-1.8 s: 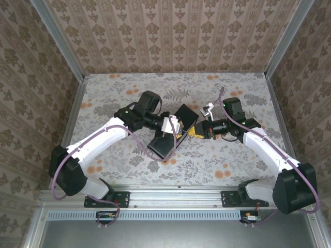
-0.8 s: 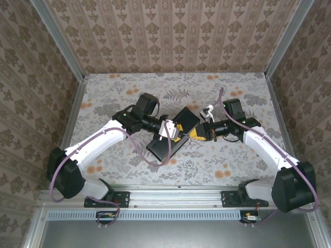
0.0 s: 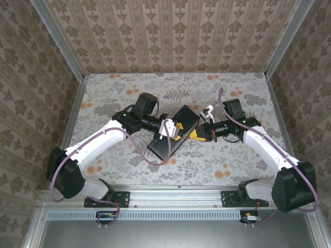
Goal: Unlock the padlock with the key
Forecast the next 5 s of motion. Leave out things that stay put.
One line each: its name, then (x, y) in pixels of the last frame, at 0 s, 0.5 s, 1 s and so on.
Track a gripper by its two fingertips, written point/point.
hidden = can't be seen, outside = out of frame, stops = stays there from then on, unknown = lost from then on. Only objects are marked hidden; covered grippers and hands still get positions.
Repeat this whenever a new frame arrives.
Starry Night print box: (173, 133) (173, 133) (173, 134) (173, 134) (173, 133) (172, 133) (171, 134) (170, 134) (168, 135) (167, 135) (165, 135)
small black padlock: (179, 132) (179, 132) (179, 133) (179, 133) (179, 132) (178, 132) (177, 132) (176, 132) (174, 131) (173, 129) (172, 127)
small keys on a ring: (188, 138) (188, 138) (187, 137) (187, 137) (187, 137) (187, 137) (185, 136) (183, 135) (181, 134) (179, 131) (177, 129)
robot's left gripper: (182, 130)/(180, 136) (182, 130)/(180, 136) (182, 131)/(180, 137) (181, 132)/(180, 137) (182, 130)/(180, 136) (181, 131)/(180, 136) (180, 130)/(179, 135) (179, 130)/(178, 135) (177, 129)/(176, 135) (177, 130)/(176, 135) (174, 126)/(173, 131)
robot's right gripper: (190, 136)/(190, 136) (189, 136)/(189, 136) (189, 135)/(189, 135) (189, 136)/(189, 136) (189, 135)/(189, 135) (188, 135)/(188, 135) (186, 134)/(186, 134) (184, 133)/(184, 133) (180, 130)/(180, 130) (178, 131)/(178, 131) (174, 126)/(174, 126)

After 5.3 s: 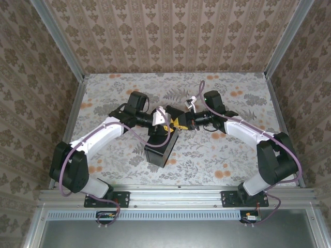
robot's right gripper: (173, 124)/(174, 125) (176, 122)/(178, 124) (180, 125)/(181, 126) (179, 126)/(179, 126) (176, 123)/(176, 123) (174, 122)/(174, 123) (186, 120)/(188, 117) (181, 126)/(183, 119) (179, 125)/(181, 118) (178, 126)/(179, 120) (177, 126)/(178, 121)

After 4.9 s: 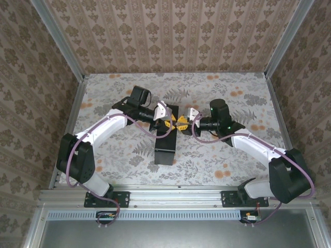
small black padlock: (173, 123) (173, 123) (172, 123) (171, 123) (170, 123) (170, 122) (170, 122) (170, 122) (170, 122) (167, 124) (165, 125)
robot's left gripper: (175, 122)/(174, 127) (175, 122)/(174, 126) (174, 121)/(174, 126) (174, 122)/(173, 127) (173, 121)/(172, 126) (172, 121)/(171, 125) (171, 120)/(170, 125) (171, 121)/(170, 125) (171, 120)/(170, 125) (167, 109)/(167, 118) (151, 103)/(157, 110)
robot's right gripper: (177, 127)/(178, 122) (176, 125)/(177, 122) (177, 124)/(177, 123) (176, 124)/(177, 124) (180, 126)/(182, 121) (179, 122)/(180, 116) (175, 125)/(175, 120) (174, 124)/(174, 121) (174, 123)/(174, 123) (177, 130)/(177, 125) (170, 132)/(170, 122)

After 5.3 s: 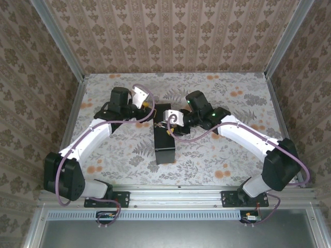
Starry Night print box: (164, 133) (164, 133) (164, 133) (164, 133) (163, 131) (162, 128) (162, 125) (166, 128) stops
small black padlock: (165, 125) (165, 124) (165, 123) (166, 123) (165, 123) (164, 121) (164, 113) (163, 105) hidden (210, 129) hidden
small keys on a ring: (174, 128) hidden hidden hidden hidden hidden hidden hidden hidden (202, 132) hidden
robot's left gripper: (148, 106)/(155, 111) (149, 109)/(156, 114) (150, 109)/(156, 114) (151, 110)/(156, 115) (151, 112)/(156, 116) (152, 111)/(157, 115) (152, 108)/(157, 112) (154, 113)/(160, 117) (144, 107)/(151, 111) (135, 105)/(144, 108) (129, 109)/(140, 110)
robot's right gripper: (167, 131)/(167, 121) (167, 126)/(168, 120) (168, 119)/(169, 117) (169, 122)/(169, 121) (168, 124)/(169, 123) (166, 119)/(167, 119) (164, 114)/(165, 114) (174, 101)/(175, 102) (217, 114)/(220, 115) (206, 121)/(216, 123) (168, 126)/(186, 126)

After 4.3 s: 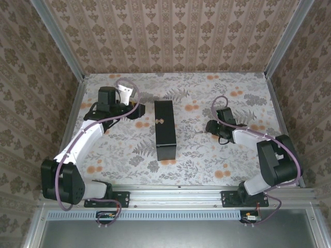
Starry Night print box: (165, 130) (165, 130) (165, 130) (165, 130) (164, 127) (163, 122) (158, 121) (164, 119) (166, 120) stops
robot's left gripper: (137, 105)/(145, 107) (131, 107)/(142, 108) (128, 113)/(139, 114) (127, 112)/(138, 113) (126, 113)/(136, 113) (125, 108)/(136, 108) (120, 105)/(132, 105) (125, 105)/(137, 106) (144, 115)/(155, 117) (144, 115)/(154, 117) (99, 118)/(118, 115)
robot's right gripper: (209, 126)/(217, 129) (175, 117)/(192, 118) (162, 129)/(181, 128) (154, 133)/(174, 130) (164, 123)/(179, 126) (168, 127)/(178, 132) (165, 126)/(175, 131) (169, 123)/(184, 126) (171, 125)/(184, 130) (181, 113)/(194, 116) (222, 116)/(241, 119)

